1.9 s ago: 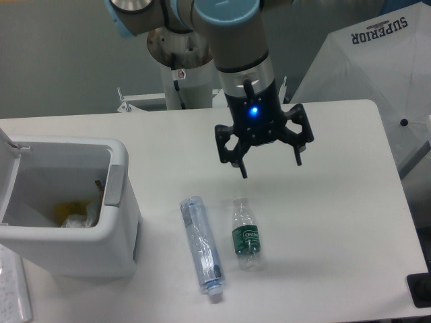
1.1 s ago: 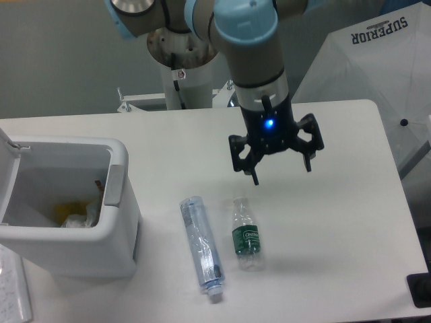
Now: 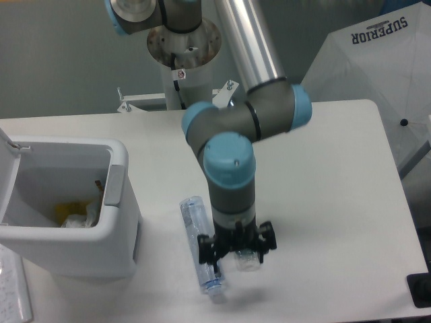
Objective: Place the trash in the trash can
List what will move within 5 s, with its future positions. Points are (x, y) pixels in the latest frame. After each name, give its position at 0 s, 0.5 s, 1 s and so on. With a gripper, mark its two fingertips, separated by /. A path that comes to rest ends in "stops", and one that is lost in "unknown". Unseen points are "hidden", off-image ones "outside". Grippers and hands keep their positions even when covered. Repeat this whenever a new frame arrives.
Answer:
clear plastic bottle: (202, 245) (202, 245) (202, 245) (202, 245) (202, 245) (203, 245) (204, 245) (228, 243) (261, 238) (244, 205) (160, 180)
gripper: (257, 259)/(216, 266) (250, 283)/(210, 292) (243, 289)/(205, 299) (238, 293)/(205, 302) (233, 294)/(206, 301) (226, 295)/(207, 300) (222, 296)/(209, 299) (234, 299)/(220, 303) (319, 286)/(302, 295) (321, 230)/(300, 239) (177, 219)/(149, 223)

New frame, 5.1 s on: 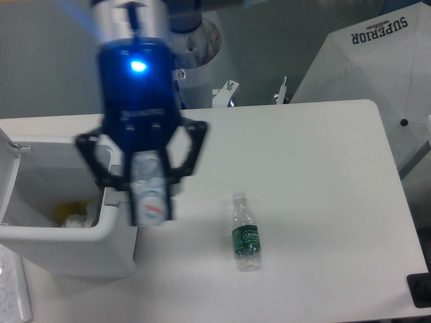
clear plastic bottle: (148, 178) (57, 183) (48, 184) (79, 185) (91, 210) stops
gripper: (164, 215)/(136, 219) (56, 227)/(28, 227) (42, 232)/(16, 232) (51, 234)/(15, 234) (63, 230)/(4, 230) (220, 220)/(169, 240) (275, 211)/(236, 231) (296, 230)/(260, 248) (312, 240)/(278, 261) (297, 242)/(261, 253) (272, 242)/(236, 252)

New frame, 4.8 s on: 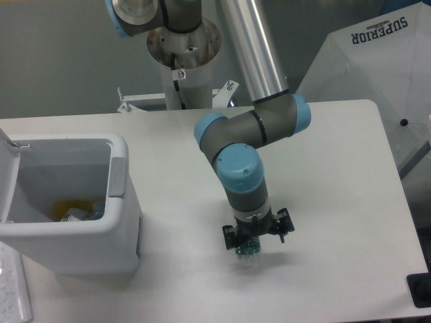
green-label plastic bottle: (246, 235) (246, 235) (246, 235) (247, 235) (249, 235) (251, 234) (267, 240) (287, 250) (255, 221) (170, 194) (86, 204)
gripper: (281, 240)/(245, 250) (273, 246)/(237, 256) (270, 248)/(235, 257) (272, 248)/(237, 257) (269, 249)/(245, 256) (268, 249)/(246, 255) (292, 263)/(266, 271) (313, 267)/(283, 278) (278, 234)/(244, 247) (199, 209)/(155, 217) (99, 225)/(57, 225)

